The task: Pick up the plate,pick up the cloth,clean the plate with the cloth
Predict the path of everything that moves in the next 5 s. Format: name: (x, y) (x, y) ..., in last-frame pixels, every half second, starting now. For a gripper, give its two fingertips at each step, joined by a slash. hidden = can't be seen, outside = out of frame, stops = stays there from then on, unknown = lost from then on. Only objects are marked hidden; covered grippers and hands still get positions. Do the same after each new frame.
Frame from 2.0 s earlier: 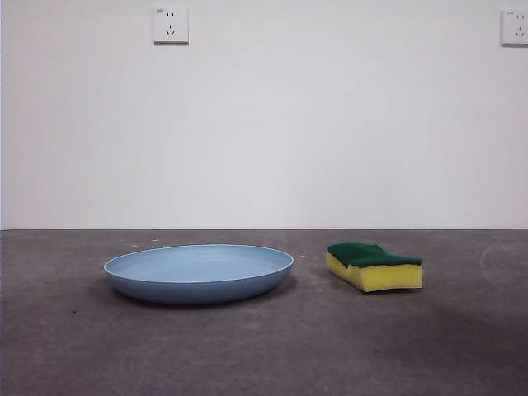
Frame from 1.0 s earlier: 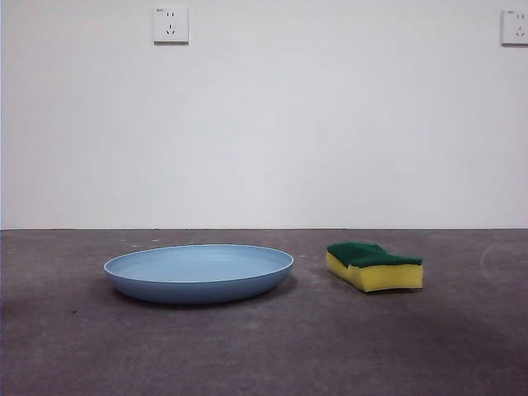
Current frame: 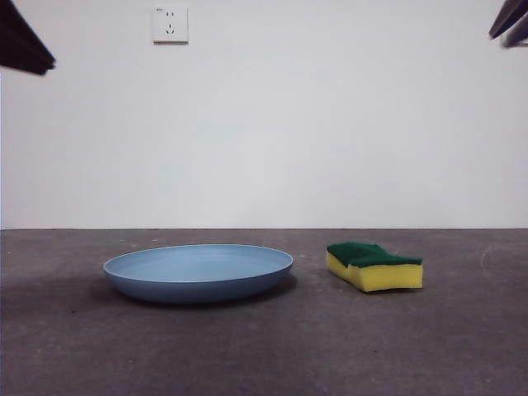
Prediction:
blue plate: (199, 273) (199, 273) (199, 273) (206, 272) (192, 228) (159, 131) (148, 126) (148, 127) (156, 131) (190, 144) (223, 146)
green and yellow sponge: (374, 267) (374, 267) (374, 267) (374, 267) (374, 267) (374, 267) (373, 267) (371, 263) (355, 214) (290, 75) (223, 134)
left gripper: (45, 73)/(54, 65) (37, 155)/(98, 116) (79, 252)/(138, 234) (118, 270)/(136, 266) (113, 216)/(121, 215) (82, 109)/(89, 110) (70, 102)/(78, 103) (71, 103)/(79, 103) (79, 107)/(87, 108) (111, 121)/(119, 122) (142, 118)/(150, 119)
right gripper: (490, 37)/(503, 46) (451, 32)/(526, 84) (451, 32)/(526, 84) (451, 32)/(526, 85) (417, 60)/(493, 107) (348, 142)/(420, 165) (337, 251)/(398, 254) (359, 257)/(385, 254) (354, 205)/(364, 204) (291, 63)/(301, 65) (230, 123)/(239, 126)

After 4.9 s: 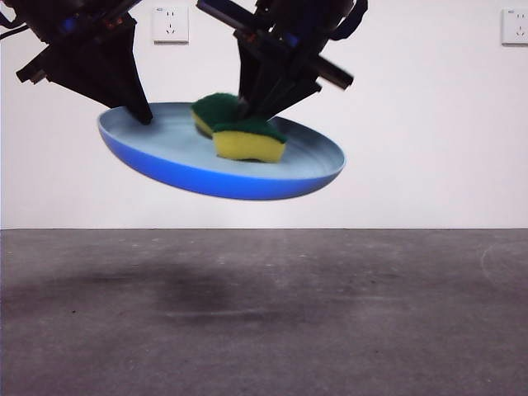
blue plate: (221, 151) (226, 132) (224, 121) (223, 130) (221, 139) (192, 204) (177, 264) (176, 275) stops
green and yellow sponge: (238, 130) (186, 136) (170, 118) (245, 139) (263, 130) (266, 39) hidden (383, 151) (362, 237) (376, 268) (377, 269)
left gripper: (140, 122)/(148, 123) (143, 108)/(152, 107) (135, 103)/(144, 100) (134, 107)/(143, 105) (131, 115)/(140, 114) (113, 175)/(121, 176) (101, 243)/(123, 245) (110, 161)/(164, 149) (83, 40)/(155, 14) (40, 22)/(108, 4) (37, 31)/(101, 20)
right gripper: (242, 120)/(251, 123) (196, 125)/(206, 128) (174, 112)/(185, 115) (242, 136)/(252, 137) (262, 129)/(271, 129) (261, 34)/(270, 35) outside (378, 147)/(388, 147) (352, 231)/(369, 230) (336, 263)/(394, 258) (333, 218)/(392, 219)

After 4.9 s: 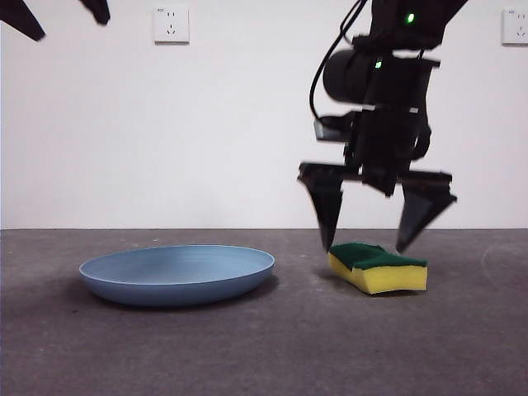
left gripper: (42, 39)/(106, 23) (20, 2)/(81, 8) outside outside outside outside outside outside outside outside outside
right gripper: (327, 251)/(399, 252) (357, 90)/(365, 92) (450, 68)/(454, 72) (468, 86)/(471, 93) (469, 87)/(471, 93) (469, 87)/(471, 93) (469, 87)/(471, 93) (469, 87)/(471, 93) (469, 87)/(471, 93) (480, 97)/(483, 104) outside

